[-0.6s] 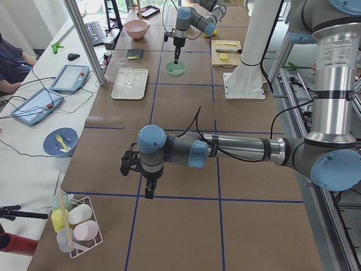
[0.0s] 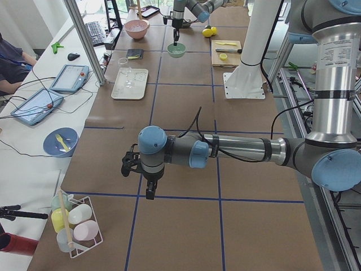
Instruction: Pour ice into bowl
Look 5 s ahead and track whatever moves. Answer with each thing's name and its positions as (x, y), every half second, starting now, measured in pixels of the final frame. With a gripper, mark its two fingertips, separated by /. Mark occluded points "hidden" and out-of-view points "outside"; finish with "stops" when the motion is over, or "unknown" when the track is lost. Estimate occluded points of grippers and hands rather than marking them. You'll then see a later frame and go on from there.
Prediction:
light green bowl: (177, 50) (178, 45) (179, 41) (181, 40) stops
robot's right gripper: (176, 47)/(176, 46) (178, 38)/(178, 38) (179, 38)/(178, 38) (181, 36)/(181, 36) (180, 35)/(179, 33) (178, 27)/(176, 23) (177, 15)/(175, 10) (178, 4)/outside (184, 5)/outside stops

